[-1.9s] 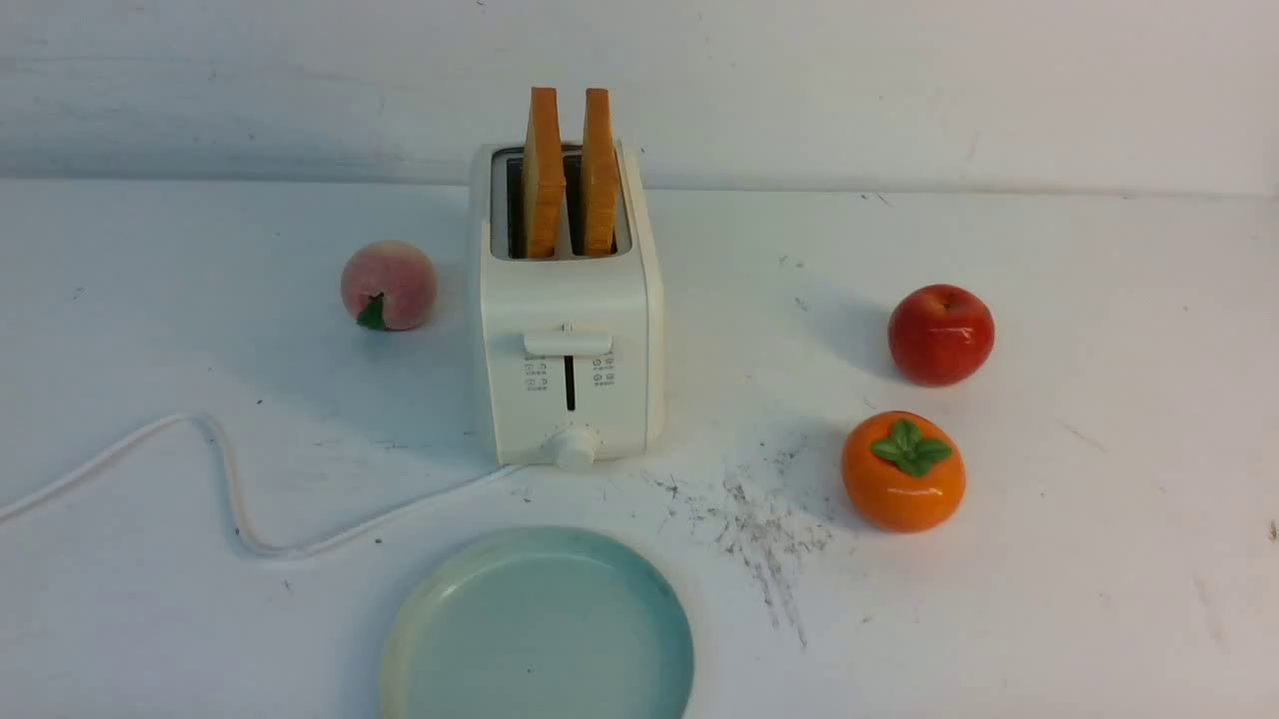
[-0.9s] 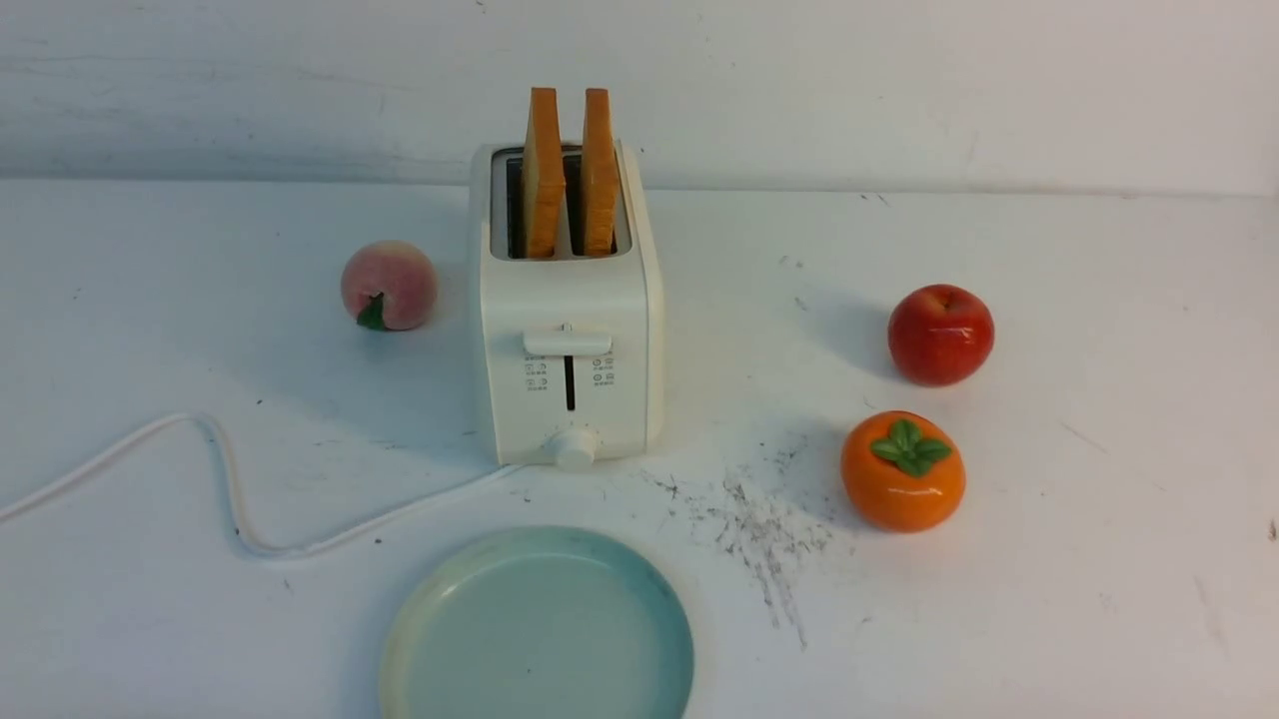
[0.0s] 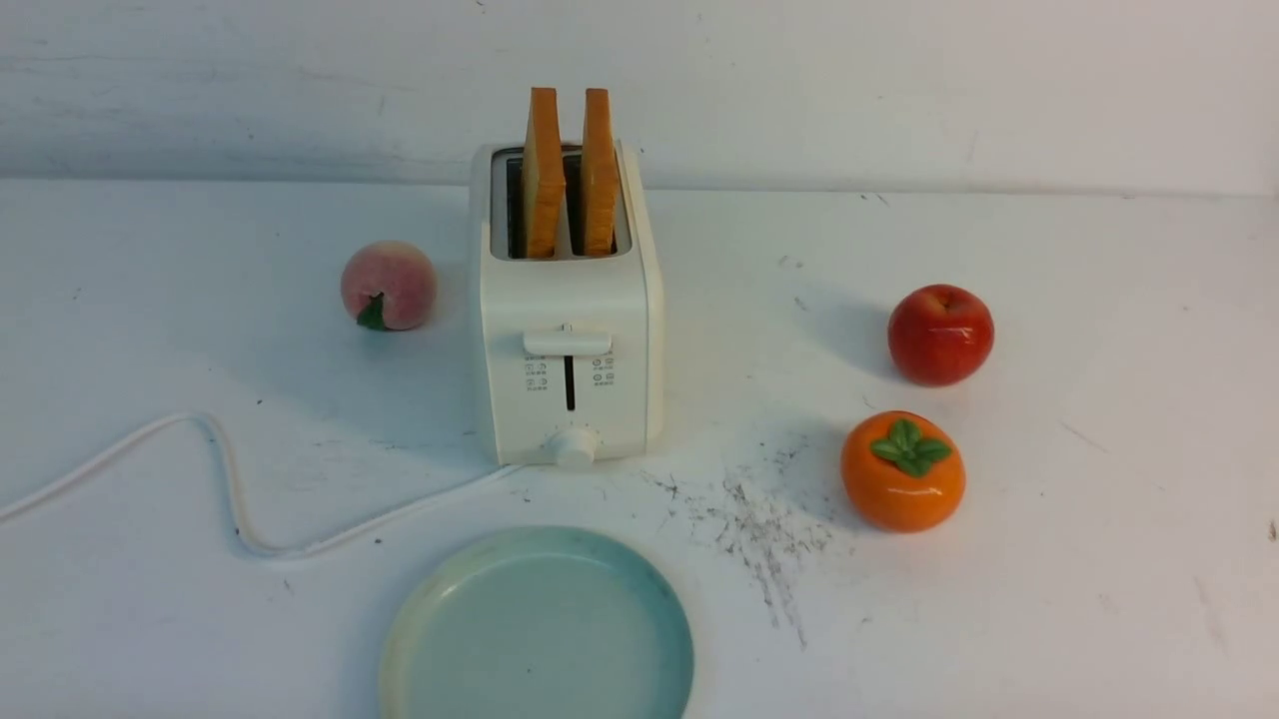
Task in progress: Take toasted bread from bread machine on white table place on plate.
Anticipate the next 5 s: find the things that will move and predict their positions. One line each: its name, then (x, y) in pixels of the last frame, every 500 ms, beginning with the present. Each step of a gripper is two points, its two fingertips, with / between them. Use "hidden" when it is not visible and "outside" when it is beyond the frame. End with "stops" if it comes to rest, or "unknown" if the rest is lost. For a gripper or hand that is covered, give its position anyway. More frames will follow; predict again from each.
toasted bread slice: (598, 180) (598, 180) (598, 180) (598, 180) (598, 180) (598, 180) (598, 180) (602, 180) (598, 146) (779, 10) (804, 476)
robot's left gripper: (59, 699)/(104, 687) (157, 650)/(137, 613) (144, 630)/(114, 593) outside (332, 631)/(332, 631) (367, 668)/(367, 668) (372, 672)/(372, 672) (374, 670)/(375, 670) (373, 668)/(377, 665) (372, 668)/(377, 663) (361, 649)/(368, 641)
robot's right gripper: outside outside outside outside (1067, 465)/(1069, 465) (733, 136)/(740, 136) (621, 61)/(675, 60) (630, 65)/(670, 64) (653, 0)/(669, 0) outside (924, 288)/(942, 285)

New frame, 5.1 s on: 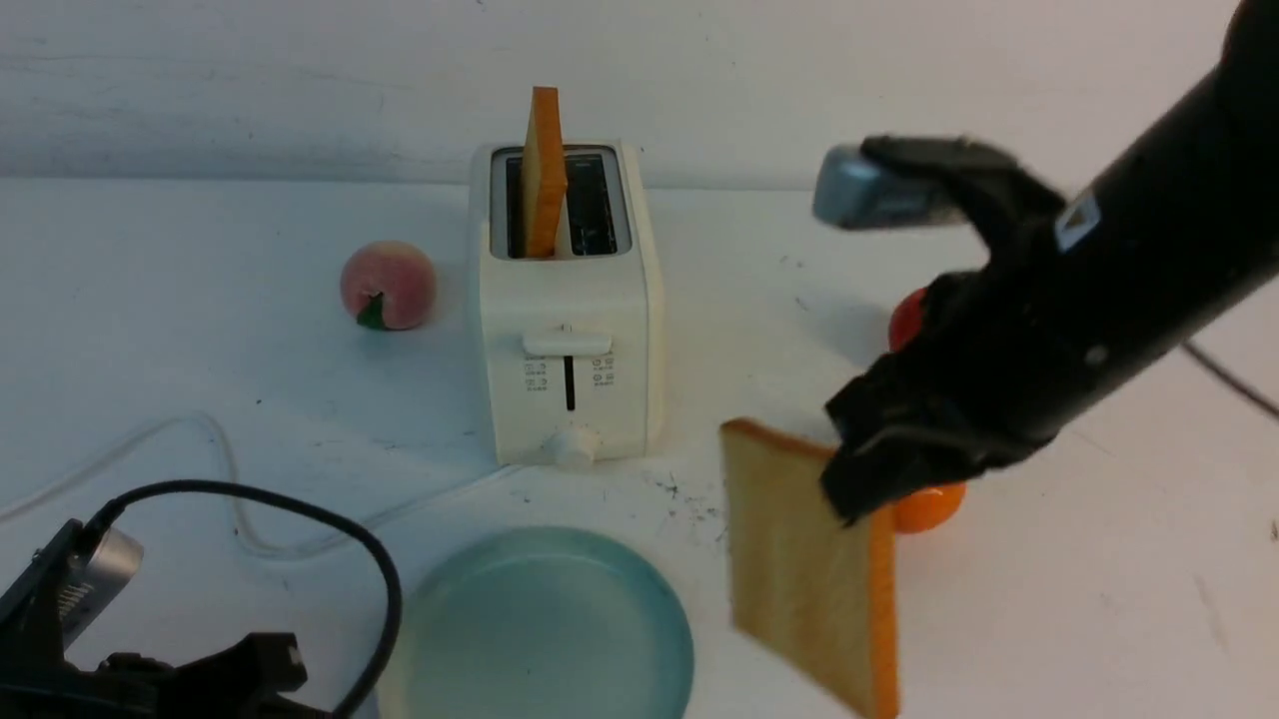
toasted bread slice: (809, 569) (512, 559) (494, 641) (516, 653) (524, 667) stops
toasted bread slice: (542, 178) (542, 178) (542, 178) (542, 178) (542, 178) (542, 178) (542, 178) (542, 178) (542, 178) (532, 178) (448, 40)
robot's left gripper: (359, 646)/(367, 637) (340, 616)/(350, 605) (339, 617)/(351, 604) (338, 618)/(352, 602) (343, 609)/(359, 592) (373, 195)/(373, 195) (586, 91)/(586, 91) (573, 92)/(597, 85) (570, 87)/(624, 72) (566, 103)/(586, 100) outside
robot's right gripper: (829, 386)/(845, 382) (599, 370)/(610, 374) (580, 480)/(590, 483) (607, 500)/(651, 495) (727, 371)/(773, 364) (1135, 285)/(1135, 285) outside outside outside outside outside

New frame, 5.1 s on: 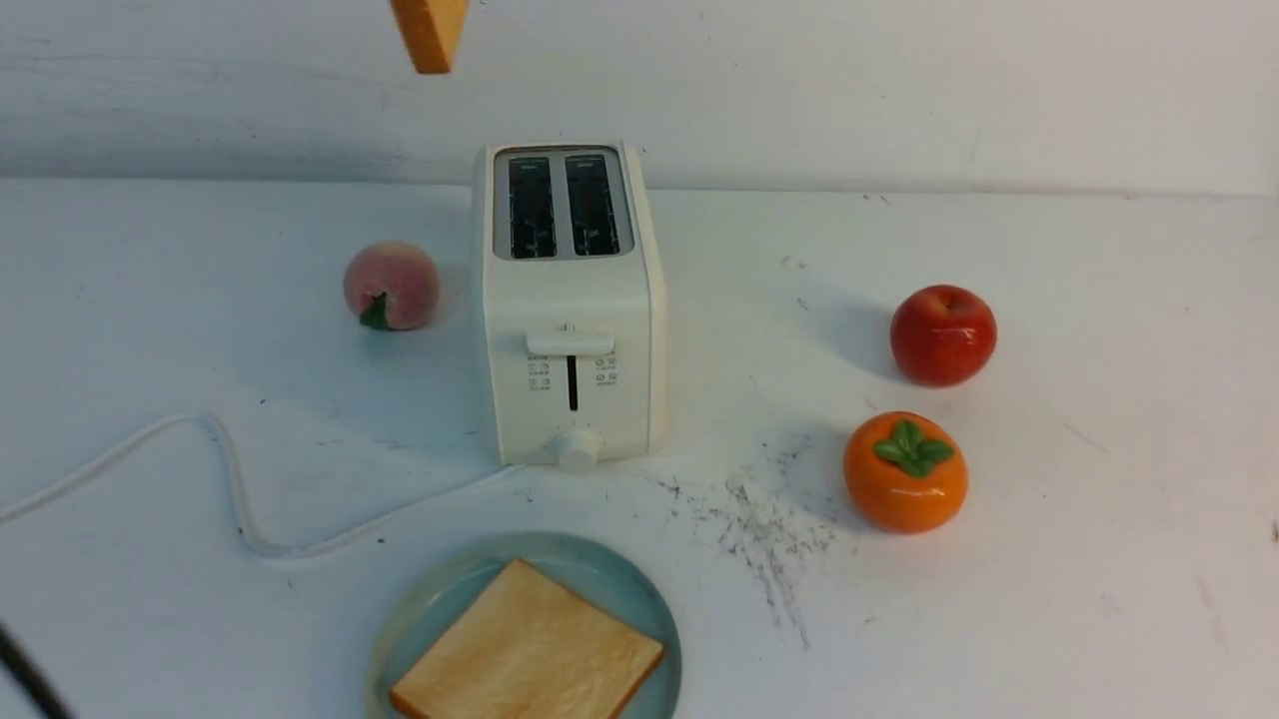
toasted bread slice: (524, 667) (524, 667) (554, 651) (554, 651) (598, 647) stops
toasted bread slice: (428, 6) (450, 535) (528, 609) (582, 565) (594, 609) (594, 615) (582, 631) stops
light green plate: (520, 653) (520, 653) (548, 639) (550, 639) (596, 633) stops
robot's left gripper: outside (455, 394)/(478, 389) (515, 536)/(533, 530) (559, 468)/(575, 462) (551, 527)/(569, 520) (525, 529)/(579, 509) (478, 485)/(536, 476) (504, 370)/(505, 370) stops

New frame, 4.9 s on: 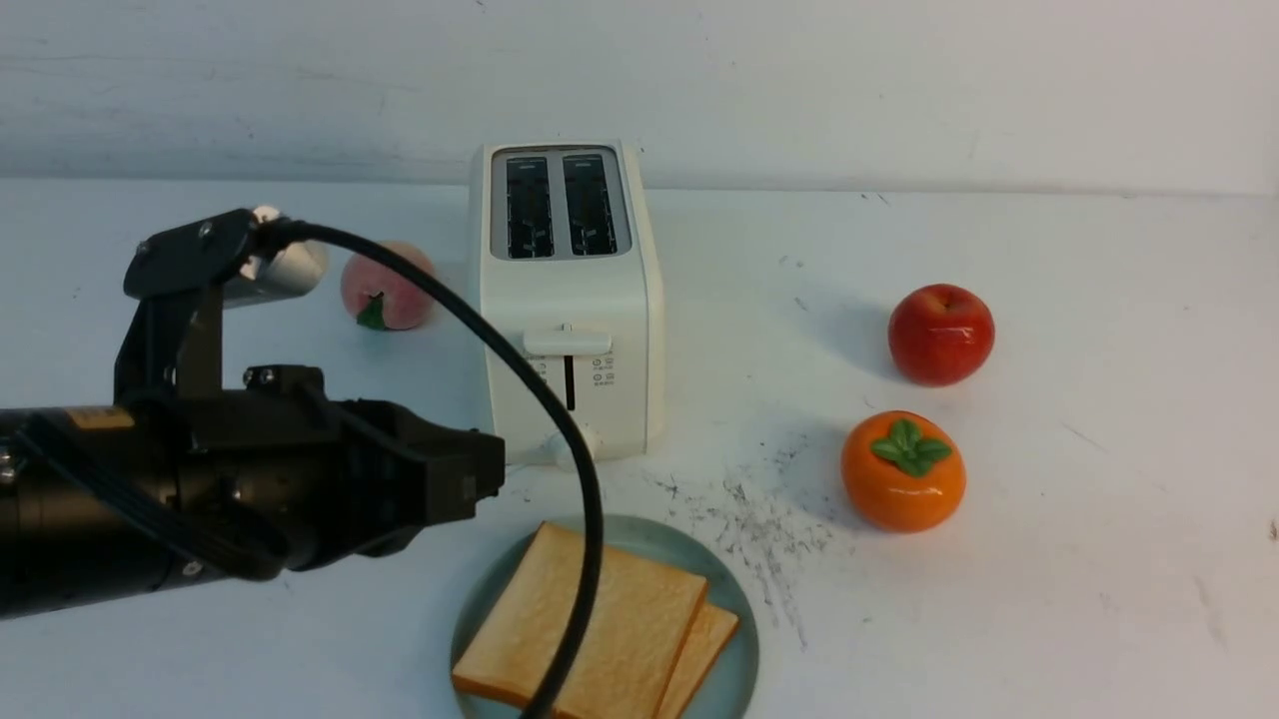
robot's left gripper: (500, 374)/(500, 374) (503, 381)/(503, 381) (502, 381)/(504, 381) (506, 390)/(508, 390) (505, 391)/(509, 391) (504, 391)/(509, 391) (517, 423)/(522, 422) (379, 528)/(379, 528) (66, 712)/(66, 712) (80, 399)/(80, 399) (53, 359)/(53, 359)

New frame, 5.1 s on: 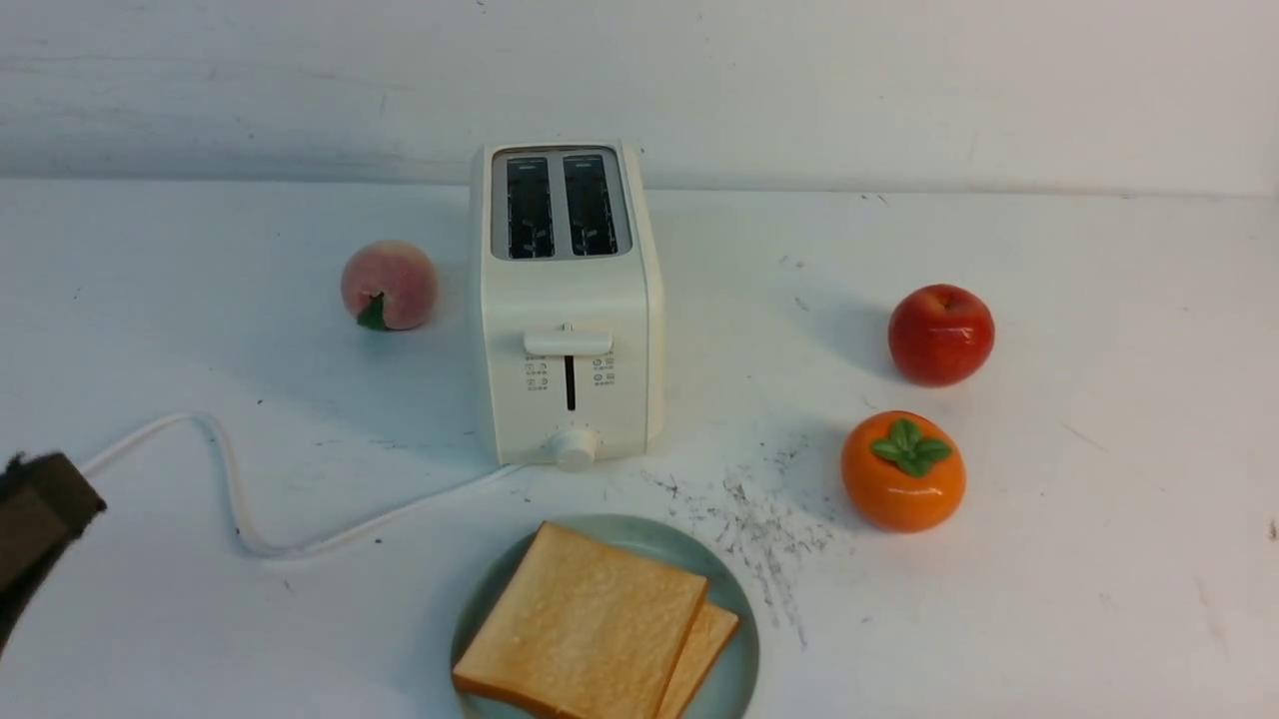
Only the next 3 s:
robot's left gripper: (96, 405)/(96, 405) (68, 586)/(68, 586) (93, 692)/(93, 692) stops

